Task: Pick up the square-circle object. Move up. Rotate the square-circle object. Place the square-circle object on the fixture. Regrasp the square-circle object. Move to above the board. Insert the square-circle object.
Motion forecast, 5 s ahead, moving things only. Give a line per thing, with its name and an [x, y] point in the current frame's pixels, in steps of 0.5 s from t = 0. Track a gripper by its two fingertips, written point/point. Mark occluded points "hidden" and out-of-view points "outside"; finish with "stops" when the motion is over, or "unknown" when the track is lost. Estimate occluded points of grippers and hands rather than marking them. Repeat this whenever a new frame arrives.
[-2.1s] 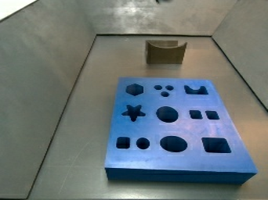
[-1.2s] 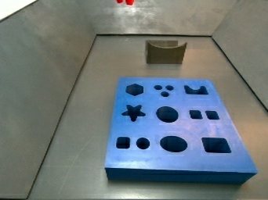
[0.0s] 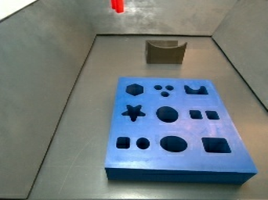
red square-circle peg: [117, 1] [117, 1] [116, 1] [116, 1] [116, 1] [116, 1] [116, 1] [116, 13] [117, 32] [118, 43] [119, 44]
gripper: outside outside outside outside outside outside outside [111, 9]/[124, 10] [113, 31]/[125, 31] [114, 43]/[125, 43] [109, 43]/[130, 43]

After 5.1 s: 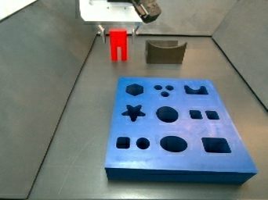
gripper: [107, 43]/[132, 43] [106, 27]/[133, 27] [104, 22]/[132, 20] [106, 24]/[130, 19] [109, 25]/[127, 18] [114, 26]/[122, 17] [119, 27]/[118, 17] [124, 26]/[113, 17] [128, 25]/[109, 18] [131, 24]/[106, 20] [132, 22]/[105, 21]

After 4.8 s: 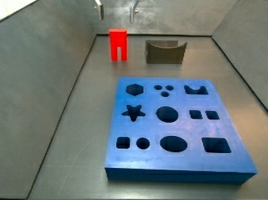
red square-circle peg: [119, 44] [119, 44] [119, 44] [117, 40] [114, 23] [112, 5] hidden hidden hidden hidden hidden
gripper: [132, 23]/[105, 20] [131, 24]/[104, 24] [131, 41]/[106, 41] [124, 43]/[112, 42] [122, 25]/[109, 24] [120, 2]/[106, 1] outside outside outside outside outside

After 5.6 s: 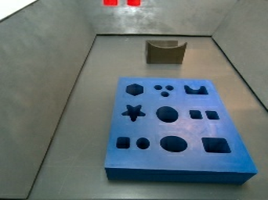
red square-circle peg: [122, 0] [118, 1] [113, 8] [106, 25] [100, 41] [97, 58] [105, 73] [112, 83] [119, 94] [121, 101] [122, 107]
gripper: outside outside [133, 6]/[101, 5] [127, 29]/[94, 29] [119, 52]/[85, 53] [119, 62]/[83, 64] [126, 80]/[92, 82] [134, 87]/[102, 90] [140, 97]/[108, 100] [144, 104]/[114, 107] [147, 110]/[118, 114]

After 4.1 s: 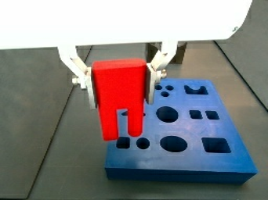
red square-circle peg: [120, 96] [121, 102] [123, 108] [124, 113] [127, 105] [142, 101] [144, 96] [138, 100] [133, 105] [129, 112] [126, 118]
gripper: [140, 99]/[108, 103] [147, 106]/[117, 110] [146, 112]/[116, 115] [145, 116]/[112, 121] [148, 107]/[114, 115] [163, 103]/[131, 111] [162, 98]/[134, 103] [154, 103]/[127, 108] [149, 108]/[123, 111] [145, 117]/[118, 119] [140, 121]/[114, 123]

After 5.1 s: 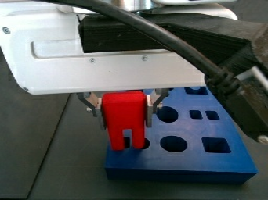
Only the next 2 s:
red square-circle peg: [125, 119] [131, 123] [131, 122] [132, 119] [129, 123]
gripper: [140, 122]/[114, 124] [146, 127]/[120, 128] [146, 125]/[120, 127] [147, 122]/[122, 123] [141, 130]/[118, 128]

